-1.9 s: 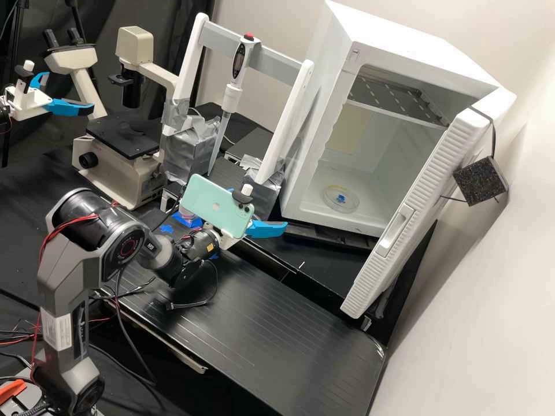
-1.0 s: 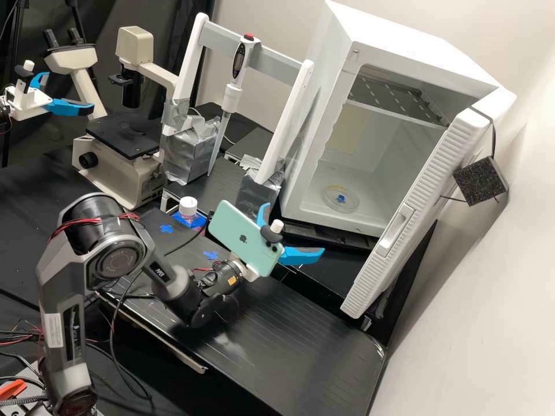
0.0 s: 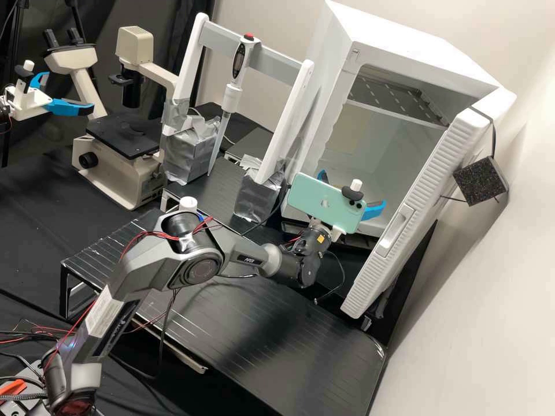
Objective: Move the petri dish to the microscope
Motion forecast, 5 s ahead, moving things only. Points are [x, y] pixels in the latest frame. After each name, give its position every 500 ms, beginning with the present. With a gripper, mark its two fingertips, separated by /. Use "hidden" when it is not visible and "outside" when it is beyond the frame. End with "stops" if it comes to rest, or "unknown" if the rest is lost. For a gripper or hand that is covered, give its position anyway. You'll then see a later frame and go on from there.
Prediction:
robot's right gripper: [385, 205]/[324, 174] [379, 205]/[321, 179] [381, 207]/[324, 184] [373, 199]/[333, 185] [373, 199]/[333, 185] [373, 199]/[333, 185] [375, 206]/[335, 190] [384, 217]/[342, 198] [363, 233]/[319, 210] [313, 239]/[267, 215] [213, 162]/[157, 153]

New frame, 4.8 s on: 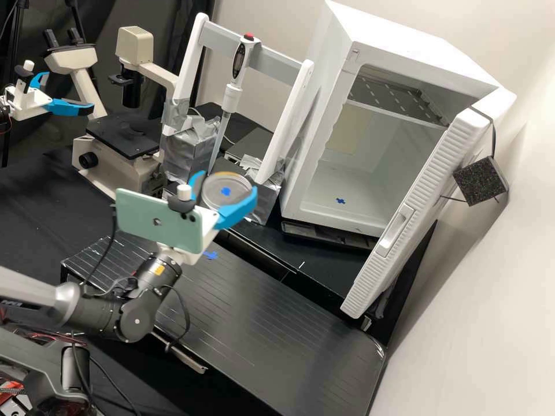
clear petri dish: [226, 192] [166, 149] [106, 105] [102, 107] [99, 109] hidden hidden hidden [122, 131] stops
robot's right gripper: [259, 195]/[209, 178] [152, 127]/[90, 132] [134, 93]/[74, 98] [132, 88]/[78, 92] [124, 95]/[74, 98] [134, 111]/[87, 113] [141, 113]/[96, 111] [139, 117]/[95, 115] [147, 120]/[83, 120] [146, 119]/[82, 118] [138, 103]/[66, 104]

